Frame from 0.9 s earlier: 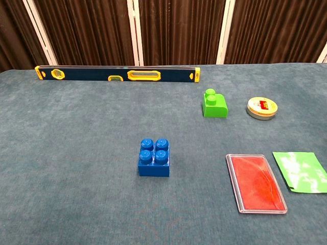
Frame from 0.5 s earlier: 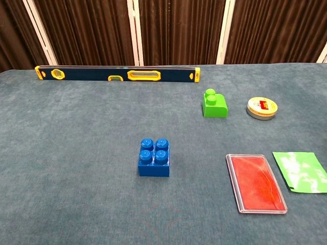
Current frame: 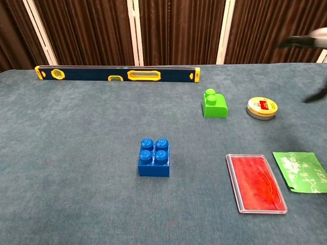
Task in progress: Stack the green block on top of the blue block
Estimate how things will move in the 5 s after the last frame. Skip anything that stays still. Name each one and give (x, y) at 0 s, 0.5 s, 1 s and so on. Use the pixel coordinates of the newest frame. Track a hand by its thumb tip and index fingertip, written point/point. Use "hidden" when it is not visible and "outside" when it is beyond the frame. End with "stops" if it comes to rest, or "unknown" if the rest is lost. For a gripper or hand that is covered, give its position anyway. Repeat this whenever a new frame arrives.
green block: (215, 105) (215, 105) (214, 105) (214, 105) (181, 98) (157, 140) (156, 145) (153, 148) (150, 148) (153, 148) (153, 147)
robot hand: (303, 101)/(277, 46) (226, 100)/(209, 62) (217, 108)/(204, 78) (219, 112)/(211, 89) (193, 107)/(176, 82) (182, 142)/(139, 125) (178, 143)/(138, 137) (173, 144)/(134, 144) (169, 144)/(132, 145) (172, 143)/(136, 144) (172, 142)/(122, 145)

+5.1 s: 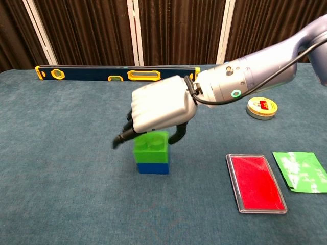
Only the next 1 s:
robot hand: (170, 142)/(114, 146) (175, 113)/(102, 111) (269, 65)/(207, 3)

